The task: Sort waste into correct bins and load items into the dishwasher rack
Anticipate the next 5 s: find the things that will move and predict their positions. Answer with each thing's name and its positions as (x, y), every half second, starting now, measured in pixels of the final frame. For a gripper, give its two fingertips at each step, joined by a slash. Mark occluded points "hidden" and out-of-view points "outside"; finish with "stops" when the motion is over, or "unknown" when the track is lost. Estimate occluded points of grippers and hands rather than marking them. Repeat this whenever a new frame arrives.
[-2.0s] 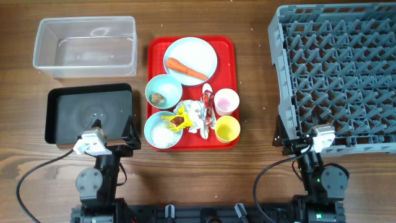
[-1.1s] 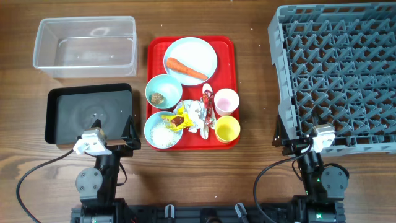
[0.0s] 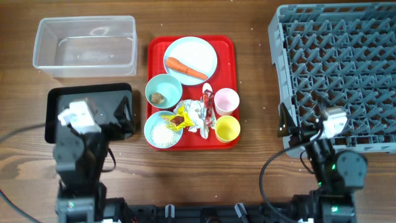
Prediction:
yellow wrapper: (177, 120) (177, 120) (176, 123) (178, 127) (177, 125) (178, 127) (182, 122) (112, 62) hidden hidden hidden
robot's left gripper: (92, 102)/(125, 98) (149, 84)/(179, 88) (170, 115)/(193, 122) (179, 117)/(179, 117) (165, 102)/(191, 110) (166, 125)/(189, 129) (179, 132)/(179, 132) (101, 29)/(102, 29) (104, 42)/(136, 36) (175, 99)/(200, 109) (186, 108)/(207, 122)
robot's right gripper: (282, 103)/(317, 97) (268, 86)/(295, 85) (265, 92)/(291, 92) (265, 93)/(291, 92) (266, 93)/(292, 93) stops

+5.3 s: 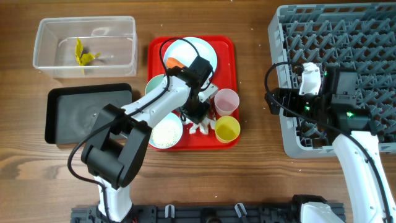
crumpled white napkin: (198, 120) (168, 94) (138, 69) (119, 53) stops
red foil wrapper: (209, 108) (205, 110) (201, 112) (199, 113) (199, 113) (199, 113) (197, 116) hidden (100, 47) stops
robot's left gripper: (193, 113)/(201, 119) (202, 91)/(202, 91) (81, 29)/(95, 25) (91, 42)/(120, 34) (185, 96)/(208, 101) (187, 110)/(205, 113) (197, 115)/(201, 116) (163, 58)/(163, 58) (80, 39)/(106, 26) (172, 84)/(192, 86) (175, 95)/(181, 95)

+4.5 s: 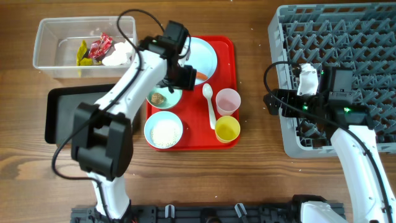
green bowl: (164, 91) (163, 92) (134, 94) (106, 95) (83, 95) (82, 81) (137, 83) (173, 94) (182, 98) (187, 97) (191, 96)
brown food scrap: (157, 98) (156, 99) (130, 98) (110, 98) hidden (64, 125) hidden (59, 127) stops
light blue bowl: (163, 129) (162, 129) (161, 130) (160, 130) (160, 130) (160, 130) (160, 130) (160, 130) (159, 129) (159, 126) (148, 115)
white rice: (163, 134) (163, 134) (162, 134) (160, 134) (160, 134) (160, 134) (160, 134) (160, 134) (160, 133) (159, 131) (148, 120)
robot's left gripper: (172, 84)/(192, 86) (175, 95)/(181, 95) (173, 90)/(173, 90) (123, 87)/(123, 87) (77, 86)/(77, 86) (70, 75)/(70, 75) (167, 75)/(167, 75) (167, 88)/(186, 93) (171, 112)/(193, 122) (175, 129)/(179, 130) (177, 119)/(177, 119)

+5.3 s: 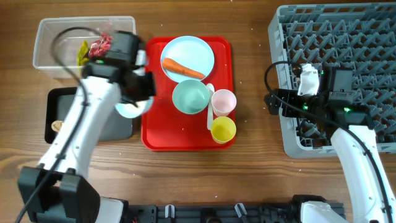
light blue bowl: (132, 100) (82, 98) (91, 94) (99, 90) (98, 86) (133, 88) (155, 112) (163, 122) stops
white rice: (132, 105) (80, 106) (91, 112) (102, 118) stops
robot's left gripper: (150, 93)/(150, 93) (85, 89)/(85, 89) (96, 90)/(96, 90) (92, 84)/(92, 84) (90, 82)/(90, 82) (121, 81)/(121, 81) (169, 117)/(169, 117) (165, 115)/(182, 116) (126, 77)/(154, 70) (119, 78)/(147, 68) (114, 79)/(143, 69)
robot's right gripper: (265, 98)/(292, 100) (265, 97)/(292, 100) (265, 97)/(292, 99) (265, 98)/(292, 100) (266, 95)/(292, 97) (266, 94)/(292, 96) (266, 94)/(292, 96) (259, 84)/(282, 83) (227, 68)/(254, 61) (176, 110)/(202, 99) (172, 125)/(187, 120)

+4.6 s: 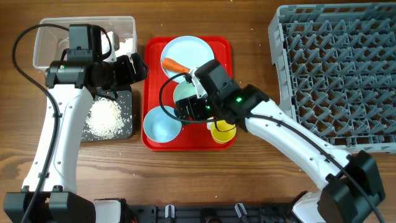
light blue bowl: (162, 124) (162, 124) (162, 125) (166, 120) (181, 101) hidden (314, 21) (308, 28) (301, 36) (298, 38) (296, 38)
robot's right gripper: (175, 112)/(202, 102) (174, 124)/(186, 121) (175, 124)/(183, 123) (177, 122)/(178, 122) (259, 61)/(259, 61) (337, 8)/(338, 7) (325, 14)/(325, 13) (320, 15)/(320, 15) (303, 24)/(312, 15) (286, 19)/(310, 3) (259, 41)/(286, 32)

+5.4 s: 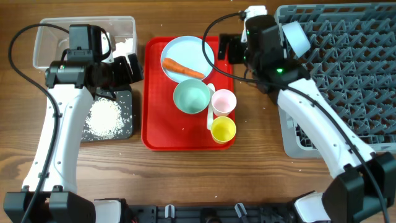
green bowl: (191, 96) (191, 96) (191, 96) (191, 96) (189, 96) (203, 82) (246, 48) (337, 46) (331, 52) (325, 57) (321, 62)
robot's right gripper: (217, 41)/(248, 40) (197, 64)/(224, 63) (193, 77)/(218, 72) (191, 80)/(208, 74) (200, 87)/(201, 86) (200, 83)/(200, 83) (270, 44)/(270, 44) (349, 45)/(349, 45) (335, 51)/(335, 51) (335, 66)/(335, 66) (315, 57)/(319, 55)

